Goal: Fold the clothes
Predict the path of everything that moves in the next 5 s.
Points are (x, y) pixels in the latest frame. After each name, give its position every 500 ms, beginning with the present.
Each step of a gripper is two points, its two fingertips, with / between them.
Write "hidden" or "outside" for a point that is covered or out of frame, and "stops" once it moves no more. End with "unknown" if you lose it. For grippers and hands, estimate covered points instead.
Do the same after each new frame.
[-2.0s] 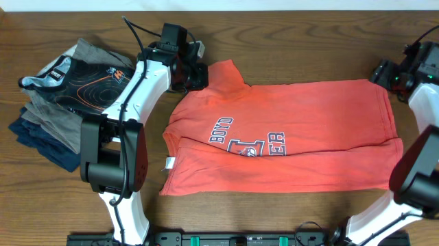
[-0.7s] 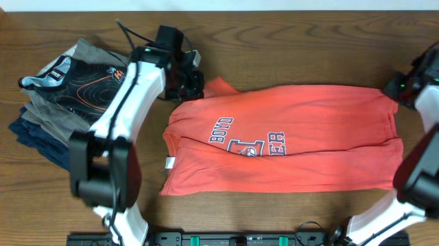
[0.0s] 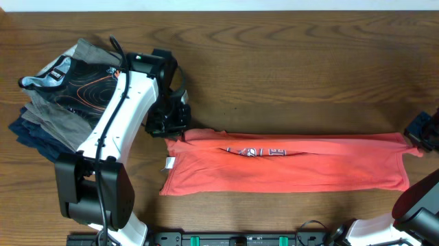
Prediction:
coral red t-shirt: (285, 163) (285, 163) (284, 164) (284, 164) (284, 164) (284, 164) (283, 159) (281, 149) (279, 144) (280, 134) (281, 128)
robot's left gripper: (182, 142)/(182, 142) (179, 162)/(179, 162) (167, 167)/(187, 166) (174, 159)/(193, 157) (175, 156)/(193, 155) (177, 160)/(194, 157) (181, 160)/(191, 158) (182, 132)/(191, 129) (181, 130)/(190, 127) (184, 116)/(193, 112) (177, 119)/(196, 111)
robot's right gripper: (419, 147)/(419, 147) (410, 159)/(410, 159) (397, 146)/(426, 168) (379, 151)/(409, 168) (376, 154)/(407, 171) (385, 158)/(396, 164) (391, 158)/(391, 158) (393, 148)/(394, 148) (389, 151)/(391, 152) (395, 130)/(396, 131) (382, 124)/(398, 132)

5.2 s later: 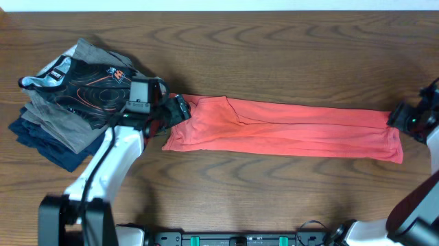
coral red t-shirt: (281, 128) (281, 128) (281, 128) (281, 128) (279, 128) (262, 127) (254, 126) stops
robot's left gripper: (168, 117)/(190, 107) (162, 151)/(187, 140) (162, 151)/(187, 140) (160, 151)/(186, 140) (160, 151)/(186, 140) (160, 151)/(186, 140) (160, 153)/(186, 142) (160, 153)/(186, 142) (160, 153)/(186, 142) (160, 140)/(189, 134) (167, 121)/(195, 119)
robot's right gripper: (392, 115)/(413, 125) (391, 141)/(415, 153) (381, 134)/(403, 144) (387, 137)/(387, 137) (392, 121)/(392, 121) (335, 117)/(335, 117) (302, 117)/(302, 117) (283, 119)/(297, 120) (294, 122)/(302, 124) (287, 131)/(300, 132) (305, 120)/(321, 124)

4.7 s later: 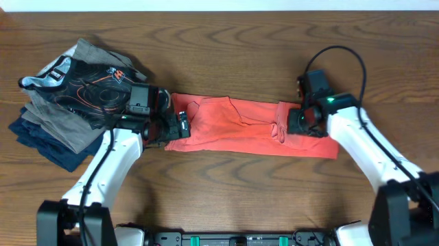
coral red t-shirt: (252, 126) (252, 126) (254, 127) (251, 126) (249, 125) (247, 124) (247, 122) (247, 120) (245, 120) (244, 121) (247, 124)
robot's left gripper: (161, 131)/(190, 126) (170, 121)/(197, 118) (193, 123)/(194, 123) (169, 104)/(170, 104) (217, 93)/(218, 93) (256, 118)/(257, 118) (255, 104)/(255, 104) (244, 91)/(245, 91) (256, 113)/(264, 114) (234, 80)/(255, 84) (204, 87)/(223, 87)
robot's right gripper: (290, 124)/(305, 127) (309, 124)/(325, 128) (311, 124)/(328, 128) (338, 127)/(356, 133) (346, 132)/(364, 138) (346, 133)/(364, 140) (346, 133)/(364, 140) (346, 133)/(364, 139) (346, 134)/(364, 139) (317, 124)/(332, 126) (254, 113)/(263, 109)

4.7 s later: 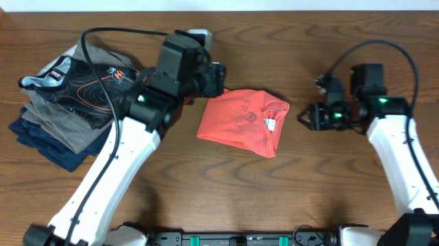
coral red t-shirt: (244, 121) (249, 125) (254, 130) (266, 124) (265, 124) (276, 124) (281, 123) (281, 124) (282, 125) (274, 125) (202, 89)
robot's left gripper: (201, 70)/(223, 71) (206, 98)/(224, 98) (202, 139)/(218, 138) (211, 110)/(231, 108) (226, 108)/(244, 108) (235, 148)/(249, 149) (229, 136)/(256, 139) (236, 91)/(261, 93) (255, 100)/(277, 103) (274, 109)/(275, 109) (204, 68)/(206, 68)
robot's right gripper: (293, 115)/(302, 114) (250, 124)/(259, 122) (272, 128)/(282, 128) (291, 99)/(304, 101) (282, 116)/(291, 117) (283, 134)/(292, 135) (297, 128)/(313, 130) (302, 117)/(325, 119) (306, 124)/(330, 127) (306, 127)/(331, 130) (311, 129)/(336, 133)

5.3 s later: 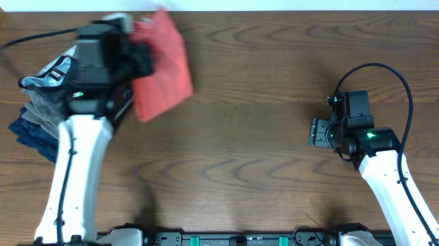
coral red t-shirt: (159, 67) (131, 74) (104, 82) (85, 85) (80, 85) stops
robot's left gripper: (139, 49)/(141, 49) (62, 65)/(64, 63) (33, 91)/(56, 67) (108, 64)/(139, 53) (152, 134)/(185, 131) (129, 127)/(168, 130) (126, 156)/(164, 159) (127, 162)/(164, 164) stops
robot's right gripper: (312, 129)/(337, 133) (312, 130)/(337, 133) (312, 130)/(338, 134) (306, 119)/(334, 123) (304, 129)/(337, 136) (330, 131)/(367, 141) (336, 146)/(375, 157) (337, 146)/(375, 158) (337, 148)/(376, 159) (321, 139)/(358, 139) (309, 141)/(346, 134)

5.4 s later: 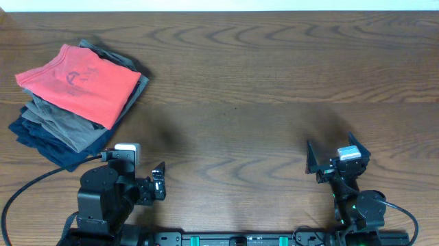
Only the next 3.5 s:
robot's left gripper: (127, 162)/(164, 165) (127, 162)/(164, 165) (115, 165)/(154, 165) (114, 157)/(151, 153) (115, 141)/(151, 138) stops

